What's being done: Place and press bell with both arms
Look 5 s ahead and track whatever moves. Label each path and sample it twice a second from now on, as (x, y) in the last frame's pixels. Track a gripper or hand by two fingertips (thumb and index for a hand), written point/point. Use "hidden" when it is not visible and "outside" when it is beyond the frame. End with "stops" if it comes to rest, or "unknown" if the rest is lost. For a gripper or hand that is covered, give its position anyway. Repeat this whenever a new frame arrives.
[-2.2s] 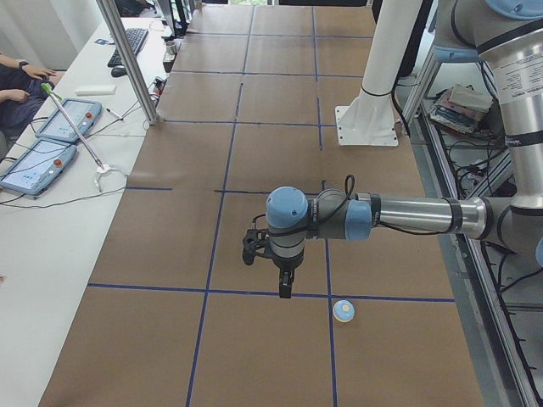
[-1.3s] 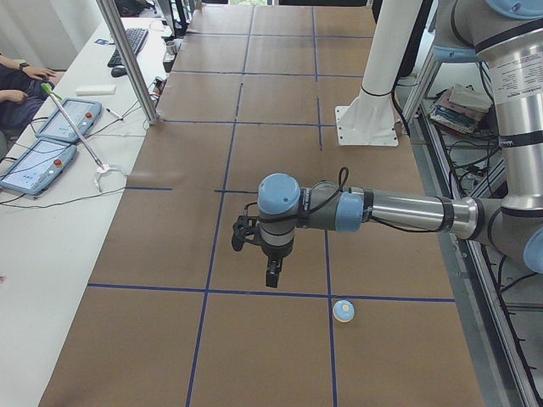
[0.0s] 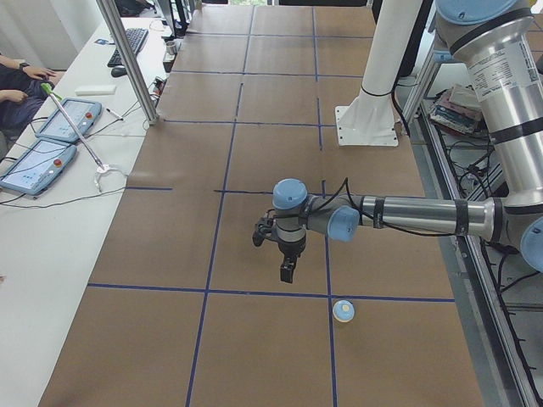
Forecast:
light blue bell: (343, 311) (343, 311) (343, 311) (343, 311) (343, 311) (337, 307) (323, 296) (297, 266) (266, 227) (238, 186) (248, 138)
right gripper: (286, 282)/(287, 278) (305, 300)/(306, 295) (325, 317)/(325, 312) (329, 321)/(330, 312) (334, 325)/(335, 312) (331, 322)/(333, 308) (318, 310)/(322, 296) (293, 279)/(297, 266) (262, 237)/(266, 227) (234, 194)/(238, 186) (246, 144)/(246, 137)

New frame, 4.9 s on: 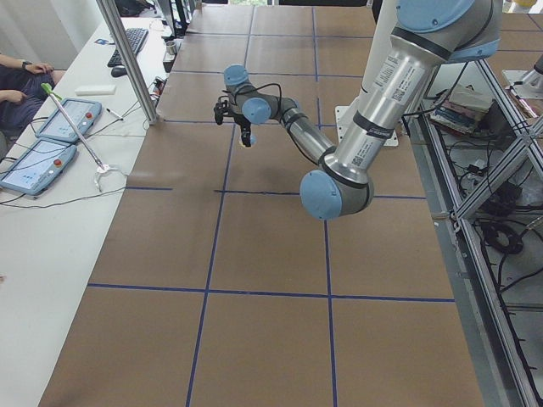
light blue bell: (249, 140) (244, 129) (239, 119) (236, 123) stops
right gripper: (247, 147)/(247, 139) (244, 135)/(243, 129) (241, 124)/(238, 118) (239, 120)/(237, 116) (236, 123)/(236, 119) (233, 141)/(232, 137) (231, 179)/(231, 175) (230, 222)/(229, 218) (228, 264)/(228, 260) (247, 282)/(248, 278) (262, 295)/(263, 292)
left gripper: outside outside outside outside outside outside outside outside (256, 70)/(256, 69) (243, 91)/(243, 89) (232, 110)/(232, 108)
hand on the right: (41, 73)/(49, 71) (41, 77)/(48, 72) (42, 80)/(47, 73) (42, 82)/(49, 78) (42, 82)/(51, 82) stops

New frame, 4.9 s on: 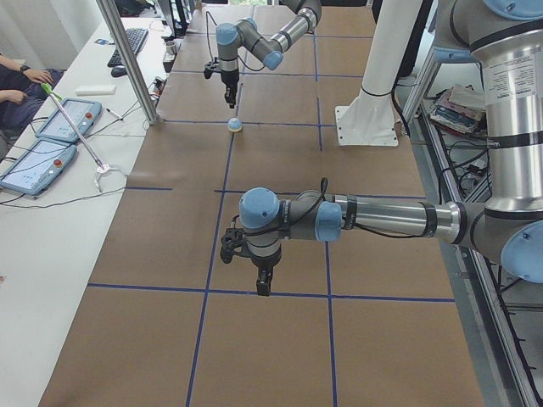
right gripper: (263, 295)/(264, 292) (260, 295)/(260, 292) (257, 295)/(258, 292) (256, 296)/(257, 292) (256, 296)/(257, 293) (256, 296)/(257, 293) (255, 297)/(256, 293) (252, 297)/(253, 294) (248, 298)/(249, 295) (245, 303)/(246, 300) (243, 309)/(243, 305)
left gripper: (232, 109)/(232, 107) (234, 114)/(234, 113) (235, 119)/(235, 117) (234, 119)/(234, 118) (232, 117)/(232, 116) (228, 113)/(228, 111) (224, 109)/(224, 107) (229, 82)/(229, 80) (239, 42)/(239, 41) outside outside

